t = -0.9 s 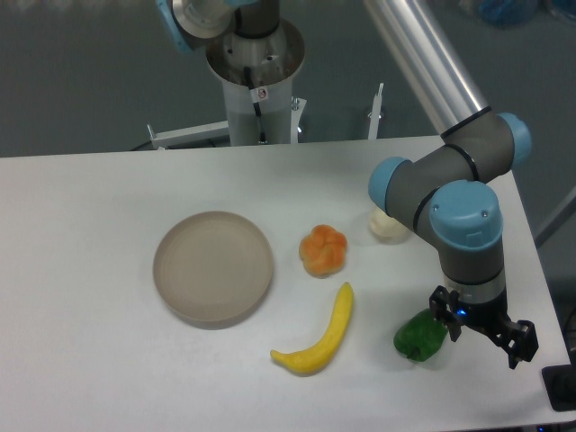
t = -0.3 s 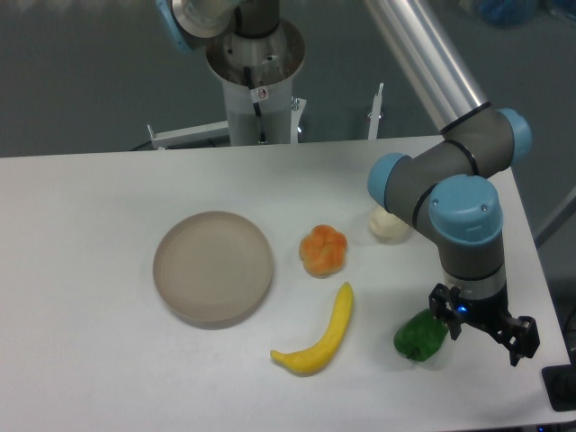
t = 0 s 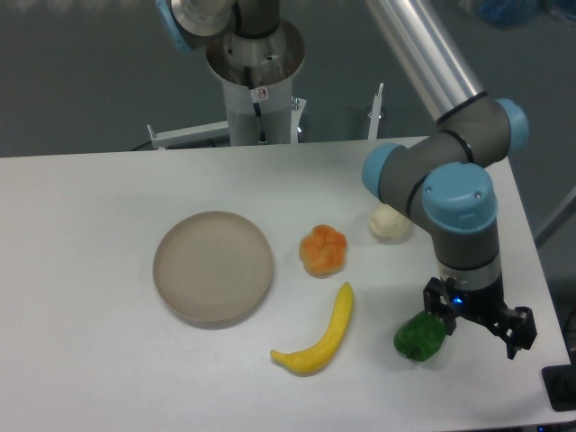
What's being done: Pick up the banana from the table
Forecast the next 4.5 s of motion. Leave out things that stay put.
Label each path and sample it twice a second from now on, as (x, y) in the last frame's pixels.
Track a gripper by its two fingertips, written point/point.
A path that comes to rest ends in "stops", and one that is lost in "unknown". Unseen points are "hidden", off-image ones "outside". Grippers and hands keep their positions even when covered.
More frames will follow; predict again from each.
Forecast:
yellow banana: (323, 340) (323, 340) (323, 340) (323, 340) (323, 340) (323, 340) (322, 340) (335, 331) (370, 302) (391, 287)
gripper: (516, 356)/(458, 333) (444, 323)/(390, 300) (372, 325)/(322, 299) (363, 335)/(317, 311) (361, 342)/(317, 319) (351, 347)/(310, 326) (341, 346)/(320, 335) (346, 347)/(327, 337) (394, 306)/(374, 296) (417, 295)/(397, 284)

